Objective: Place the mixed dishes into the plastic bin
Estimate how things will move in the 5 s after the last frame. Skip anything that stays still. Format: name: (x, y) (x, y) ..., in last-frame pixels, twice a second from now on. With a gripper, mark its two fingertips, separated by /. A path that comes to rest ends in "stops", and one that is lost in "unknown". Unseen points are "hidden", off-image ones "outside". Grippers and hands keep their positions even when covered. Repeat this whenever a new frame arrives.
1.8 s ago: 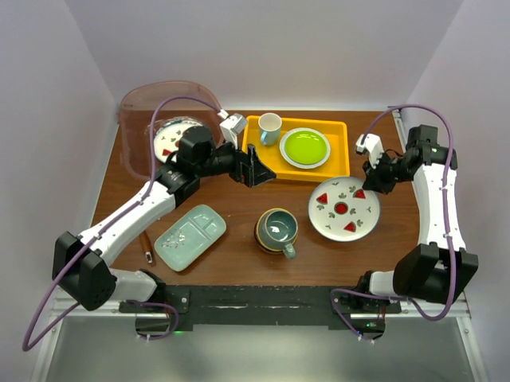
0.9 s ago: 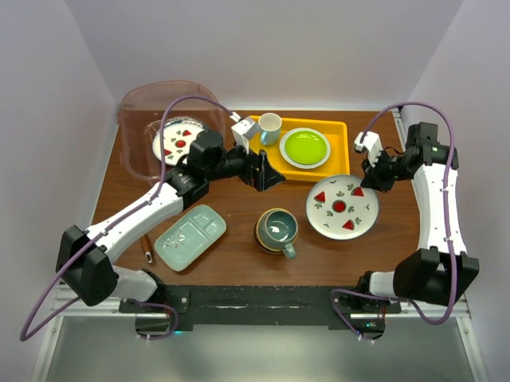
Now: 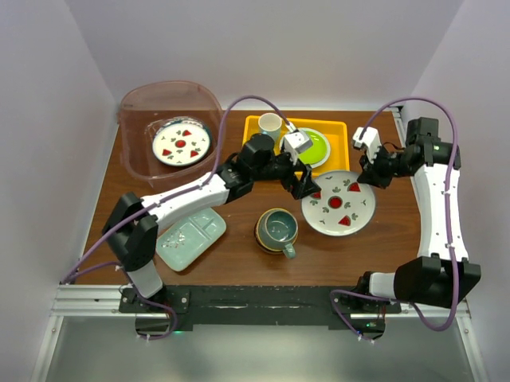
white plate with watermelon pattern: (338, 203) (337, 199) (307, 174) (276, 151) (241, 134) (215, 118) (193, 112) (185, 120) (180, 133) (182, 136) (179, 137)
robot's left gripper: (307, 169)/(320, 189) (320, 182)/(321, 184) (297, 170)/(298, 171) (251, 145)/(253, 146) (215, 134)/(217, 134) (191, 125)/(193, 124) (173, 121)/(174, 120) (163, 132)/(164, 130) (163, 140)/(164, 138) (165, 145)/(166, 143) (163, 145)/(167, 139)
robot's right gripper: (358, 179)/(358, 178) (357, 175)/(357, 174) (345, 170)/(356, 153) (343, 160)/(359, 144) (342, 160)/(357, 147) (341, 162)/(356, 150) (341, 164)/(356, 152) stops

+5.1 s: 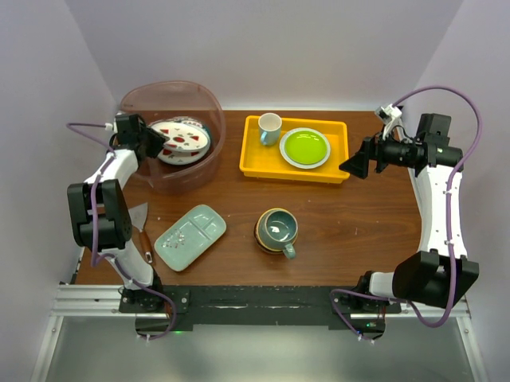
robot's left gripper: (162, 145)/(167, 138) (158, 156)/(171, 135) (145, 141)/(159, 119) (141, 140)/(157, 118) (140, 136)/(159, 119) (145, 134)/(165, 119) (150, 131)/(169, 119) (156, 128)/(175, 119) (159, 127)/(177, 119) stops

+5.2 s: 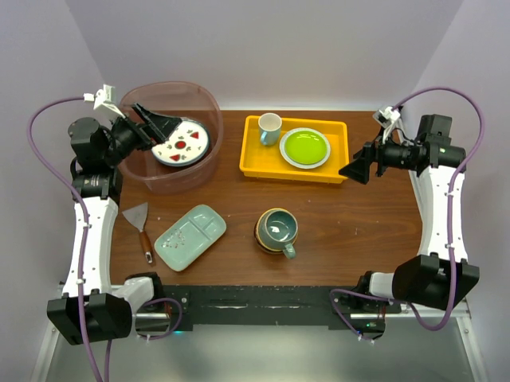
robot's left gripper: (162, 125)/(179, 119) (162, 125)/(179, 118) (161, 123)/(178, 117) (161, 123)/(178, 117) (161, 125)/(180, 120) (164, 130)/(187, 127) (162, 138)/(184, 130) (145, 148)/(171, 138) (137, 156)/(165, 147) (131, 163)/(160, 154) (127, 164)/(157, 155)
robot's right gripper: (340, 171)/(353, 156) (340, 171)/(353, 157) (340, 171)/(353, 156) (340, 171)/(353, 155) (334, 169)/(345, 151) (308, 179)/(313, 151) (260, 219)/(248, 187) (225, 248)/(211, 219) (212, 249)/(201, 221) (211, 256)/(197, 230) (210, 260)/(195, 238)

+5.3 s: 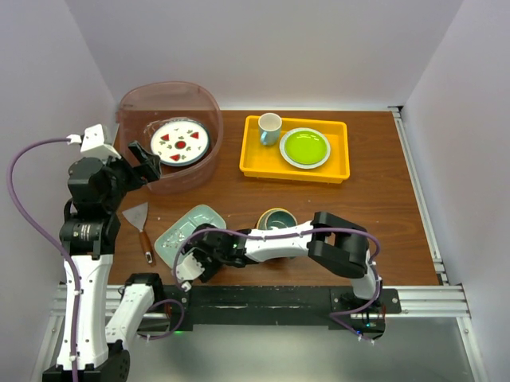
pale green divided rectangular dish: (190, 237) (188, 236) (191, 235) (195, 235) (197, 233) (198, 229) (201, 226) (202, 222) (204, 217) (207, 208) (211, 200)
robot's left gripper: (127, 165)/(157, 156) (127, 167)/(157, 158) (134, 165)/(164, 158) (145, 167)/(172, 161) (152, 169)/(178, 163) (161, 172)/(185, 167) (169, 173)/(191, 169) (179, 176)/(198, 172) (180, 178)/(199, 174) (177, 173)/(197, 171) (188, 181)/(204, 181)
robot's right gripper: (206, 258)/(195, 242) (197, 250)/(196, 249) (199, 250)/(199, 249) (203, 249)/(203, 249) (207, 246)/(207, 245) (208, 242)/(208, 241) (213, 239)/(213, 239) (214, 234)/(214, 234) (215, 230)/(214, 230) (218, 221)/(218, 221) (224, 214)/(223, 213)

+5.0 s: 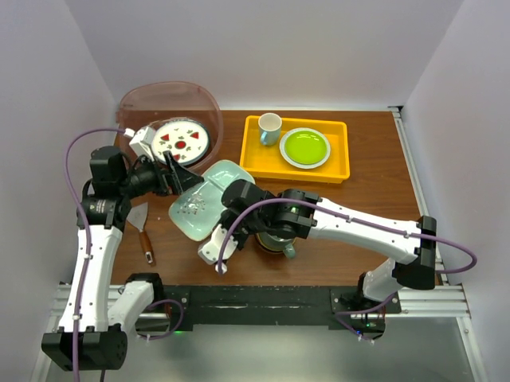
pale green divided rectangular dish: (211, 200) (214, 199) (216, 199) (213, 191) (208, 178) (201, 164) (194, 151) (189, 141) (183, 133) (175, 126) (167, 122)
robot's left gripper: (185, 178)/(203, 178) (200, 190)/(209, 190) (207, 191)/(207, 191) (202, 184)/(202, 184) (194, 174)/(194, 173) (188, 164)/(188, 164) (178, 150)/(178, 150) (172, 141)/(173, 141) (166, 134)/(166, 134) (157, 128)/(158, 128) (149, 124)/(149, 124)
robot's right gripper: (223, 214)/(223, 214) (225, 212)/(224, 212) (232, 213)/(231, 212) (233, 213)/(220, 192) (235, 212)/(219, 181) (239, 212)/(224, 179) (247, 199)/(238, 163) (254, 188)/(250, 151) (260, 176)/(263, 138) (266, 170)/(273, 133) (275, 161)/(287, 128)

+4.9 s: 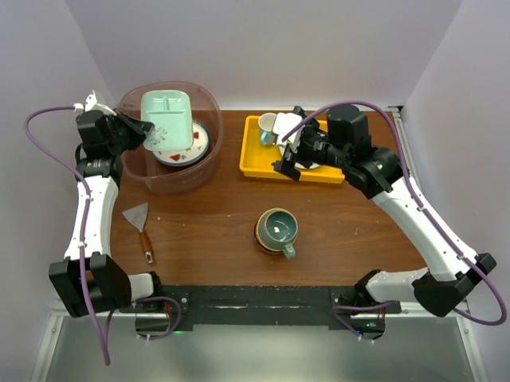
pale green divided rectangular dish: (167, 121) (167, 123) (176, 130) (178, 133) (177, 136) stops
robot's left gripper: (150, 124)/(150, 124) (152, 127)/(152, 126) (162, 133)/(162, 133) (166, 134)/(166, 134) (166, 138)/(167, 137) (159, 141)/(170, 133) (140, 121)/(159, 110) (115, 121)/(139, 107) (130, 133)/(154, 123) (175, 148)/(195, 145) (192, 174)/(211, 173)
robot's right gripper: (273, 162)/(285, 128) (279, 160)/(293, 129) (280, 161)/(295, 132) (281, 160)/(296, 131) (281, 160)/(296, 131) (282, 160)/(296, 131) (282, 162)/(296, 134) (280, 165)/(294, 139) (279, 168)/(297, 147) (276, 186)/(292, 171) (280, 194)/(295, 175)

